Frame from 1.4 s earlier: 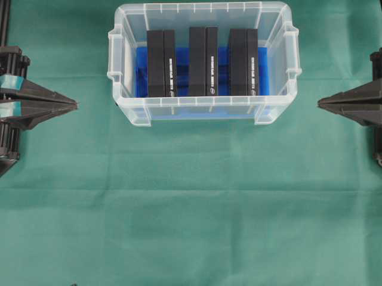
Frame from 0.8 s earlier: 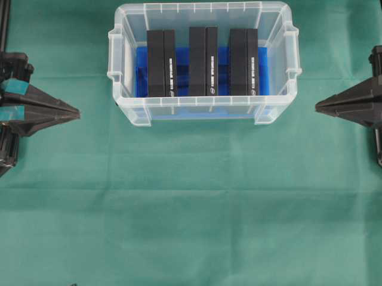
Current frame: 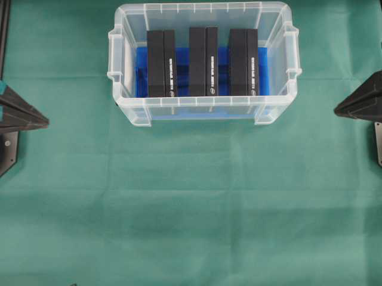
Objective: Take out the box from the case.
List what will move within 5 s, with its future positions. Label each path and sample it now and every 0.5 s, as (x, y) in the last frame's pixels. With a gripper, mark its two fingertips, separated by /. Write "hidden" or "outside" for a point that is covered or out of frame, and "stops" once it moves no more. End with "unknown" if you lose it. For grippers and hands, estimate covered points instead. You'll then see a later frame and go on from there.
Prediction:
robot's left gripper: (43, 122)/(43, 123) (26, 129)/(26, 129) (26, 128)/(27, 129) (32, 125)/(32, 126) (23, 121)/(24, 121) (26, 111)/(27, 111) (29, 67)/(30, 67) (28, 48)/(29, 48) (25, 47)/(36, 48) (13, 44)/(56, 47) (14, 43)/(57, 46)
robot's right gripper: (340, 115)/(340, 112) (367, 110)/(368, 107) (378, 110)/(379, 107) (375, 104)/(377, 103) outside outside (379, 61)/outside (373, 33)/(376, 33) (370, 31)/(374, 31) (347, 26)/outside (347, 25)/outside

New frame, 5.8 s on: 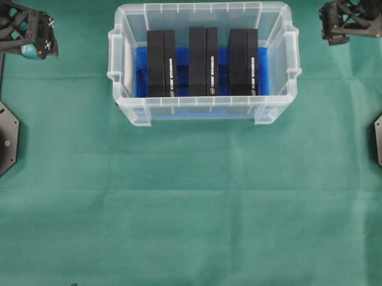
robot's right gripper: (324, 27)/(371, 28) (296, 30)/(342, 29) (257, 32)/(304, 32) (227, 38)/(272, 39) (201, 40)/(247, 40) (181, 46)/(226, 45) (180, 47)/(225, 46) (180, 48)/(226, 47) (180, 49)/(225, 48) (180, 54)/(223, 53) (182, 53)/(225, 53)

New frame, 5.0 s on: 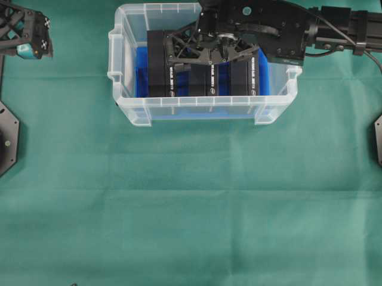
black rectangular box: (204, 63) (204, 63) (204, 63) (204, 63) (204, 63) (205, 62) (206, 58) (210, 50) (214, 43) (216, 40) (216, 41)
robot's right gripper: (182, 53)/(224, 53) (183, 56)/(225, 56) (182, 59)/(223, 60) (183, 59)/(221, 61) (188, 61)/(217, 63) (188, 60)/(216, 62) (185, 49)/(215, 50) (191, 32)/(225, 34) (191, 17)/(228, 20) (195, 13)/(233, 17) (195, 14)/(233, 17)

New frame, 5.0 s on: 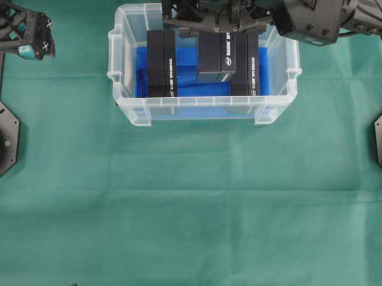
black rectangular box: (216, 41) (216, 40) (214, 44) (212, 68) (211, 117) (211, 163) (210, 182) (209, 190) (209, 200) stops
robot's right gripper: (195, 14)/(233, 17) (194, 13)/(232, 17) (193, 16)/(231, 20) (191, 48)/(230, 51) (188, 101)/(228, 104) (189, 159)/(229, 162) (188, 169)/(227, 172) (189, 183)/(225, 184) (190, 192)/(222, 193) stops

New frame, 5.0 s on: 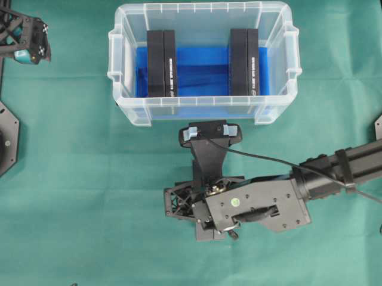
robot's right gripper: (191, 190)/(221, 191) (187, 191)/(218, 192) (187, 188)/(230, 190) (187, 182)/(233, 185) (185, 165)/(237, 167) (188, 162)/(242, 163) (226, 163)/(280, 163) (300, 159)/(353, 159) (331, 153)/(381, 150) (335, 109)/outside (334, 53)/(381, 52)

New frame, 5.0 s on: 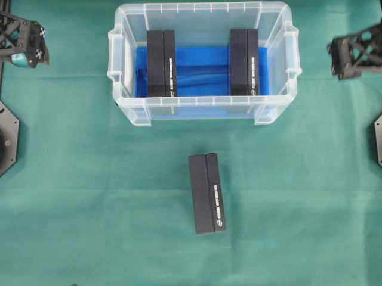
robot's left gripper: (4, 53)/(48, 57) (5, 54)/(48, 57) (15, 54)/(59, 60) (66, 53)/(112, 57) (119, 51)/(166, 56) (134, 53)/(180, 59) (132, 51)/(179, 55) (134, 52)/(180, 56) (134, 47)/(180, 51) (138, 52)/(182, 55) (139, 63)/(181, 66)
robot's right gripper: (334, 53)/(381, 52) (334, 42)/(381, 41) (333, 42)/(380, 41) (332, 41)/(379, 40) (330, 40)/(377, 38) (329, 39)/(375, 37) (327, 38)/(373, 36) stops

